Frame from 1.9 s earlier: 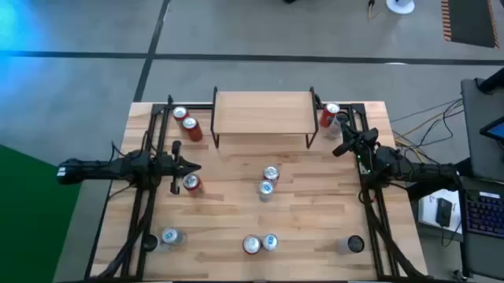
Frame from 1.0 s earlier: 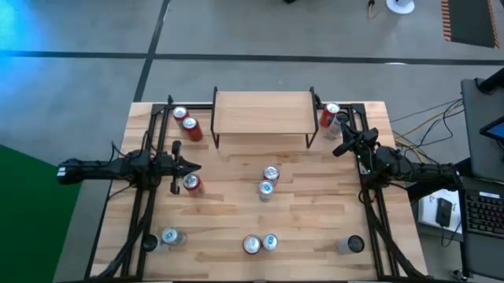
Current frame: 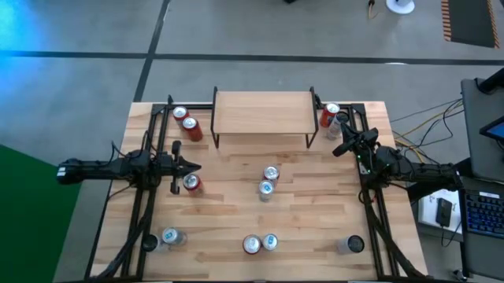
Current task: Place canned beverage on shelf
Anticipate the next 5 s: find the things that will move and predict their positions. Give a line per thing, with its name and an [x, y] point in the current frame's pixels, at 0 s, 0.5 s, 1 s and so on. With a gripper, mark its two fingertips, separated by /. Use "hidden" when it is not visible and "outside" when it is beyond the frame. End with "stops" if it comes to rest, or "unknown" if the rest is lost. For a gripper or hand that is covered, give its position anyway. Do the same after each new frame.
robot's left gripper: [201, 167]/[201, 167] [201, 158]/[201, 158] [198, 149]/[198, 149] [193, 139]/[193, 139] [181, 127]/[181, 127] [181, 125]/[181, 126] [174, 118]/[180, 123] [178, 119]/[185, 124] [181, 121]/[187, 126] [195, 135]/[201, 141] [196, 133]/[201, 138]
robot's right gripper: [339, 124]/[339, 124] [339, 124]/[339, 124] [339, 124]/[339, 124] [333, 128]/[333, 128] [329, 131]/[329, 131] [334, 125]/[334, 124] [324, 116]/[335, 113] [330, 114]/[344, 112] [328, 109]/[346, 103] [331, 117]/[347, 111] [335, 122]/[350, 116]

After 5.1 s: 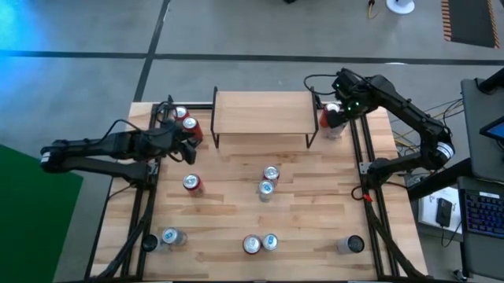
tall white and pink can with black top: [337, 126] [337, 126] [337, 127] [334, 118] [330, 103] [324, 88] [317, 75] [299, 86] [287, 103] [288, 110] [289, 111]
robot's left gripper: [197, 134]/[202, 139] [203, 140]/[208, 145] [202, 140]/[207, 146] [202, 135]/[207, 141] [201, 135]/[207, 141] [201, 135]/[207, 141] [201, 135]/[206, 141] [201, 135]/[206, 141] [202, 135]/[208, 141] [218, 136]/[224, 142] [252, 116]/[259, 128]
robot's right gripper: [334, 120]/[350, 113] [331, 121]/[347, 115] [333, 122]/[344, 117] [339, 114]/[350, 109] [335, 97]/[347, 93] [329, 85]/[341, 80] [320, 73]/[331, 68] [304, 83]/[314, 78] [292, 103]/[300, 96] [292, 108]/[300, 100] [296, 108]/[302, 98]

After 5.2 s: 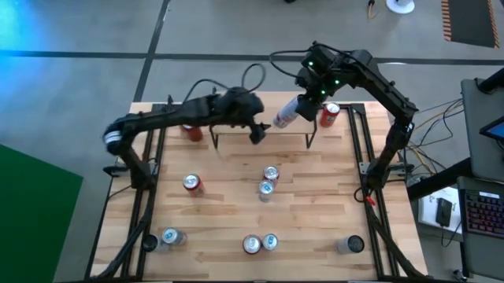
tall white and pink can with black top: [290, 111] [295, 112] [299, 114] [302, 114] [299, 108] [301, 102] [304, 99] [304, 99] [304, 91] [302, 84] [301, 84]
robot's left gripper: [263, 111]/[270, 125] [287, 113]/[292, 127] [298, 113]/[302, 127] [296, 115]/[300, 126] [293, 101]/[297, 112] [299, 103]/[302, 113] [304, 98]/[306, 109] [304, 98]/[306, 108] [297, 93]/[300, 104] [276, 85]/[283, 97] [262, 78]/[268, 89]
robot's right gripper: [297, 111]/[302, 101] [304, 117]/[308, 106] [306, 120]/[309, 109] [304, 119]/[308, 107] [303, 92]/[312, 79] [317, 95]/[324, 85] [311, 96]/[315, 85] [302, 95]/[306, 85] [301, 89]/[305, 80] [297, 80]/[304, 71] [295, 80]/[303, 72]

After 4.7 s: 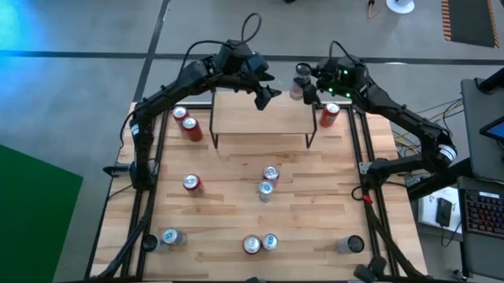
robot's left gripper: [272, 78]/[279, 91] [253, 80]/[259, 89] [219, 91]/[226, 97] [200, 107]/[207, 112] [204, 124]/[209, 128] [195, 154]/[198, 158] [170, 195]/[175, 203] [144, 223]/[150, 238] [145, 236]/[149, 253] [149, 235]/[154, 254] [150, 238]/[153, 251]
robot's right gripper: [295, 76]/[302, 68] [298, 80]/[306, 73] [296, 82]/[305, 73] [300, 77]/[311, 67] [309, 90]/[319, 81] [306, 115]/[316, 106] [279, 139]/[288, 128] [265, 146]/[273, 134] stops

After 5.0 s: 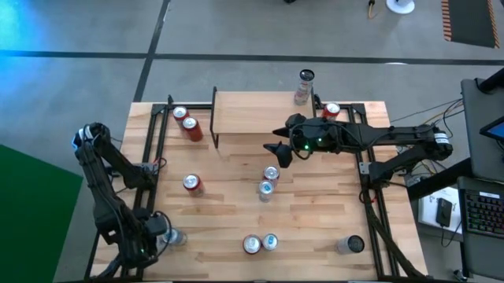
tall white and green can with black top: [156, 244] [153, 238] [162, 230] [183, 211] [201, 194] [211, 184] [220, 174] [228, 167] [232, 172] [236, 175] [241, 173]
silver can with blue tab: [174, 237] [178, 233] [187, 226] stops
robot's left gripper: [150, 238]/[153, 251] [145, 229]/[147, 244] [155, 219]/[155, 235] [176, 202]/[176, 218] [200, 183]/[199, 198] [215, 164]/[215, 179] [216, 159]/[218, 173] [220, 159]/[222, 172] [228, 172]/[228, 185] [227, 169]/[227, 182] [233, 162]/[232, 175]
robot's right gripper: [263, 145]/[271, 133] [257, 154]/[262, 141] [243, 163]/[247, 150] [238, 163]/[240, 149] [238, 167]/[241, 152] [237, 157]/[243, 141] [237, 155]/[243, 140] [237, 158]/[242, 145] [232, 155]/[237, 144] [233, 163]/[238, 152] [243, 166]/[246, 154]

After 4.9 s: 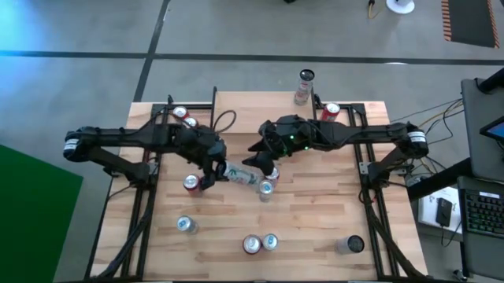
tall white and green can with black top: [239, 174] [247, 170] [254, 171] [256, 166] [255, 142] [256, 134] [256, 132] [258, 133] [258, 134] [260, 135] [280, 121]
robot's left gripper: [230, 165]/[229, 178] [239, 162]/[238, 175] [247, 163]/[246, 176] [249, 154]/[248, 169] [229, 125]/[232, 143] [240, 127]/[242, 142] [255, 132]/[259, 150] [260, 134]/[263, 146] [256, 136]/[259, 149] [257, 136]/[260, 149] [247, 128]/[255, 146]
robot's right gripper: [242, 162]/[247, 151] [246, 171]/[249, 157] [247, 177]/[248, 161] [246, 173]/[247, 162] [246, 149]/[249, 138] [252, 133]/[254, 122] [250, 134]/[251, 122] [255, 134]/[256, 122] [256, 134]/[258, 118] [256, 130]/[258, 119] [277, 110]/[284, 100]

